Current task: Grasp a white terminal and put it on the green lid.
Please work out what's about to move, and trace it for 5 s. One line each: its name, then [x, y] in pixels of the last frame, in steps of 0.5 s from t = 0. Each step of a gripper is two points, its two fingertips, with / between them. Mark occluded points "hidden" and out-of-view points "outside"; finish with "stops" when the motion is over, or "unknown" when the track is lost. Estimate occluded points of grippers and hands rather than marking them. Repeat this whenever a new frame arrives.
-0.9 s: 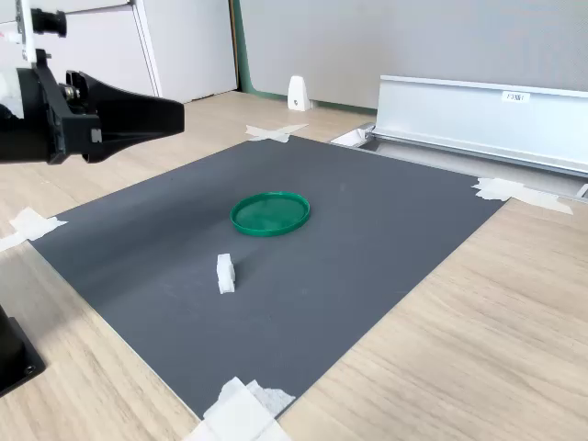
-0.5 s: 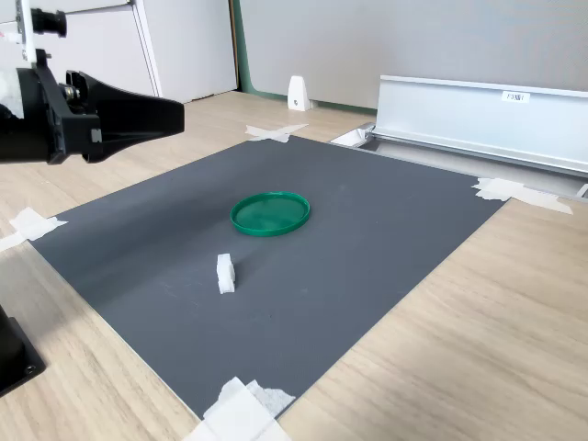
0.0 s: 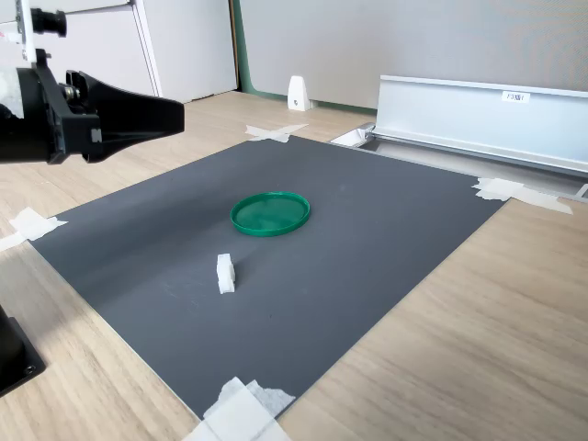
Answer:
black robot gripper: [180, 116]/[184, 118] [180, 115]/[183, 116] [177, 74]/[181, 75] [171, 45]/[175, 47] [149, 120]/[156, 121] [120, 165]/[143, 167] [148, 191]/[192, 201] [172, 219]/[232, 236] [180, 253]/[239, 276] [197, 263]/[240, 278] [215, 273]/[241, 280]

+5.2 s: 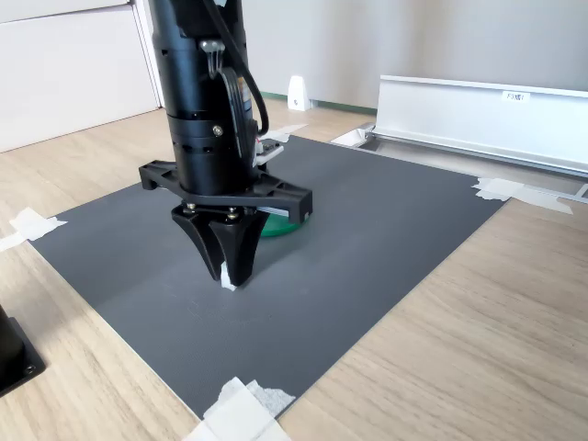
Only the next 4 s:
white terminal block: [230, 273] [244, 210] [256, 207] [267, 204] [270, 204] [266, 206] stops
black robot gripper: [221, 277]/[242, 281] [236, 215]/[255, 217] [245, 208]/[267, 211] [254, 202]/[279, 205] [275, 152]/[297, 154] [304, 74]/[318, 74] [274, 27]/[282, 27] [187, 38]/[192, 39] [164, 51]/[168, 52]

